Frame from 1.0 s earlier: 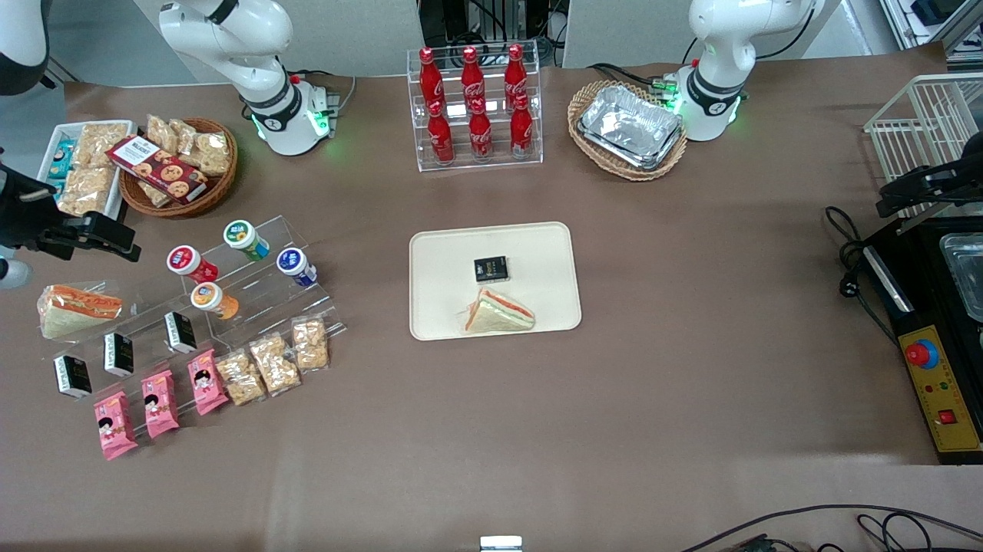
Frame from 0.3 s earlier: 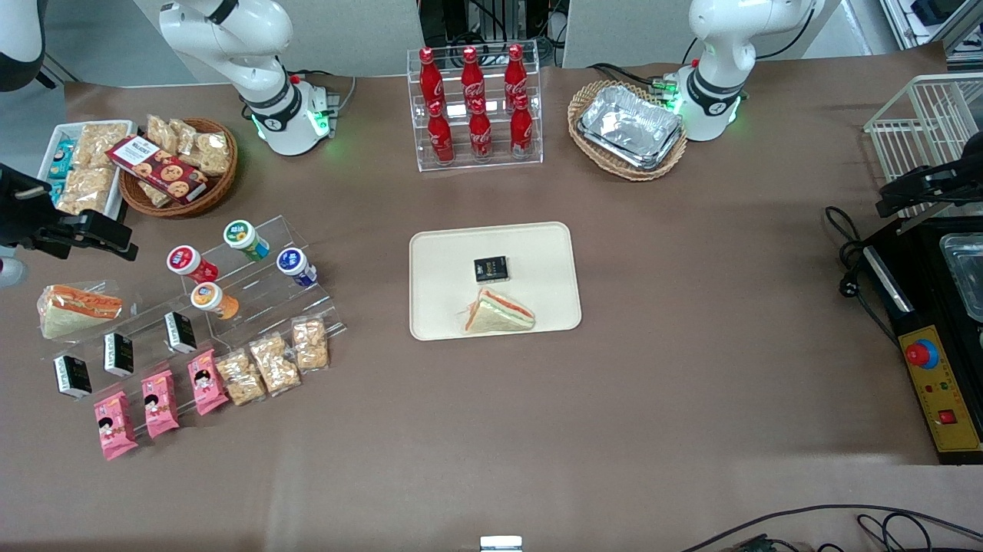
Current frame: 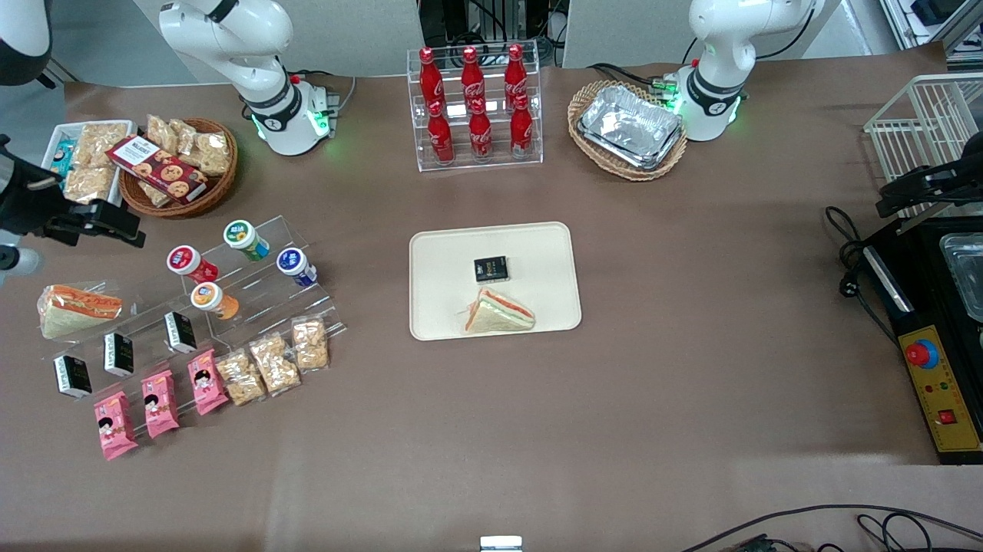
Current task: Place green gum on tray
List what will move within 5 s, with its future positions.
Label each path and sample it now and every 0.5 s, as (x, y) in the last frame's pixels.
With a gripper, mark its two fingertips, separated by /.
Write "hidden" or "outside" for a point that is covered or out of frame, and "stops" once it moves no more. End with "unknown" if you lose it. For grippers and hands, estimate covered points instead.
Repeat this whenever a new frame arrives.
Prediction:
green gum bottle: (246, 239) (246, 239) (246, 239) (246, 239) (246, 239) (246, 239) (250, 241) (228, 234) (205, 227) (242, 226) (328, 230)
gripper: (84, 240)/(144, 241) (125, 237)/(180, 236) (164, 246)/(215, 242) (189, 243)/(237, 238) (203, 242)/(249, 237) (216, 241)/(260, 236) (237, 242)/(263, 238) (228, 239)/(255, 235) (187, 222)/(219, 216) (174, 222)/(207, 216) (294, 216)/(326, 215)

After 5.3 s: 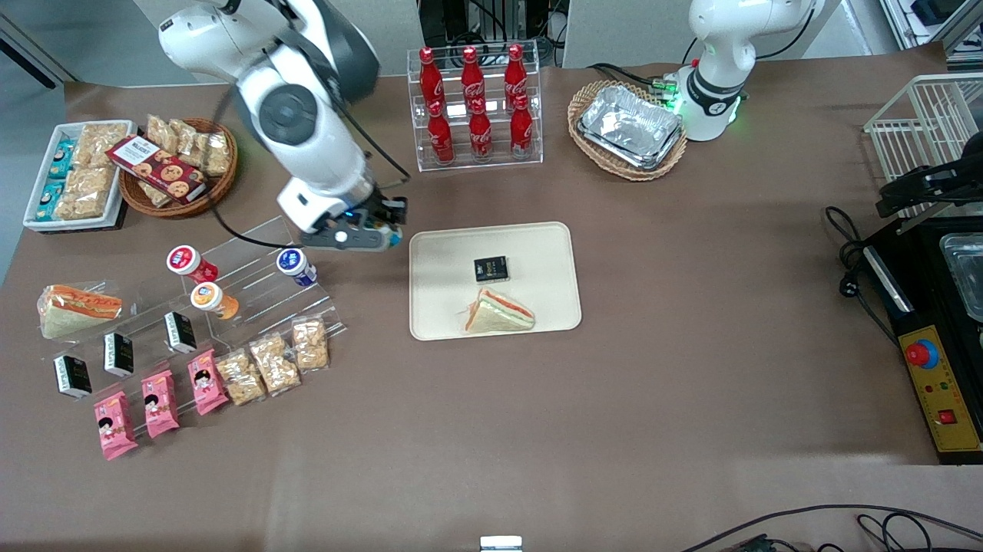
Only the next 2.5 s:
green gum bottle: (382, 233) (421, 250) (434, 260) (437, 262) stops
gripper: (365, 225)/(395, 225) (404, 244)/(430, 244) (414, 257)/(439, 257) (424, 255)/(448, 255) (420, 255)/(457, 255) (377, 263)/(419, 261)

